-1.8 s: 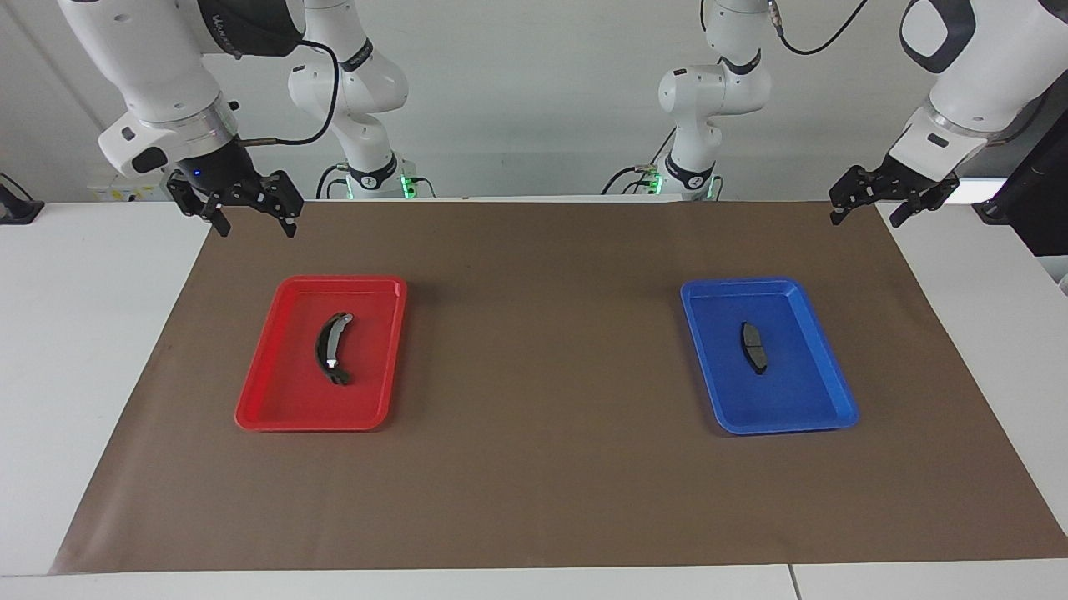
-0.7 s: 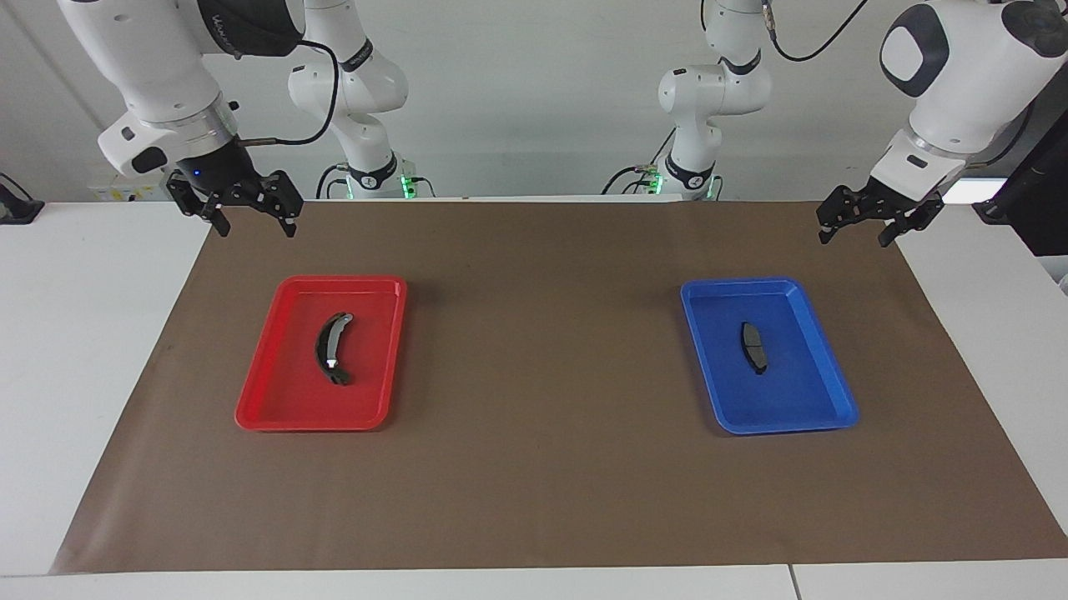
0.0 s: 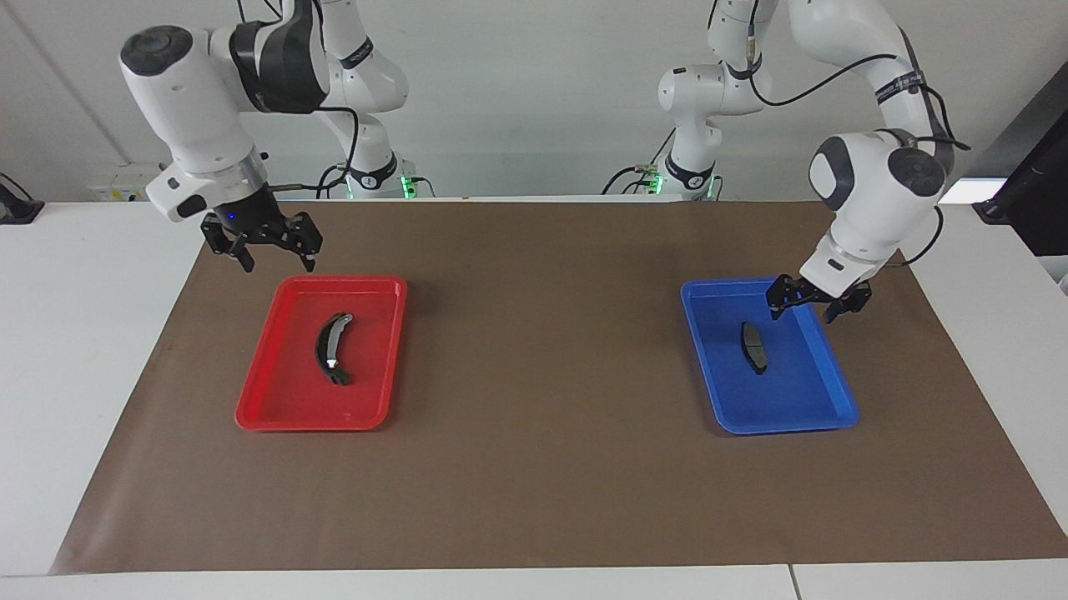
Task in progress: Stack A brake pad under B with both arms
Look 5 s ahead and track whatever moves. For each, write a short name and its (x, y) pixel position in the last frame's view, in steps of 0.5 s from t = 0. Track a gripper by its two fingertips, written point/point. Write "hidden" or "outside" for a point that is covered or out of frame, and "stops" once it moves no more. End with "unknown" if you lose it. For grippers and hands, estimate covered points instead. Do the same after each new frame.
curved brake shoe with silver rib: (334, 347) (334, 347) (334, 347) (334, 347) (330, 347) (327, 344) (330, 342) (357, 339) (405, 337) (470, 340) (533, 346)
small dark brake pad: (754, 347) (754, 347) (754, 347) (754, 347) (748, 345) (652, 339) (562, 337) (542, 343) stops
robot's left gripper: (779, 316)/(828, 319) (748, 337)/(791, 337) (740, 339)/(778, 338) (743, 344)/(761, 343) (738, 338)/(757, 337) (644, 333)/(663, 331) (540, 330)/(558, 328) (519, 339)/(553, 338) (539, 338)/(582, 336) (677, 305)/(727, 305) (765, 272)/(818, 275)
robot's right gripper: (252, 269)/(308, 269) (287, 327)/(337, 324) (300, 345)/(347, 340) (300, 350)/(346, 344) (313, 351)/(339, 348) (312, 349)/(333, 346) (309, 343)/(332, 341) (340, 340)/(362, 339) (390, 336)/(413, 333) (466, 339)/(488, 336) (513, 352)/(534, 349)

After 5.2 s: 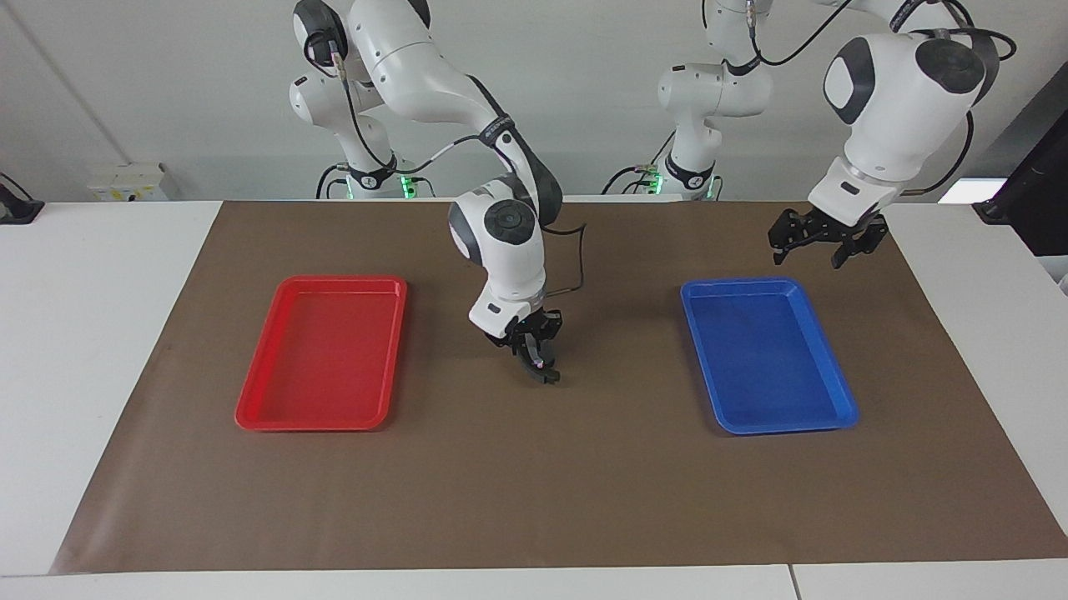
robot's left gripper: (783, 259)/(838, 262) (811, 242)/(867, 243) (823, 238)/(878, 239) stops
robot's right gripper: (515, 353)/(536, 350) (518, 349)/(538, 346) (520, 348)/(539, 345) (516, 348)/(536, 345) (512, 347)/(544, 342) (491, 346)/(537, 340) (355, 335)/(406, 342) (248, 277)/(302, 285) (208, 218)/(266, 226) (216, 213)/(274, 220) (214, 211)/(273, 218)

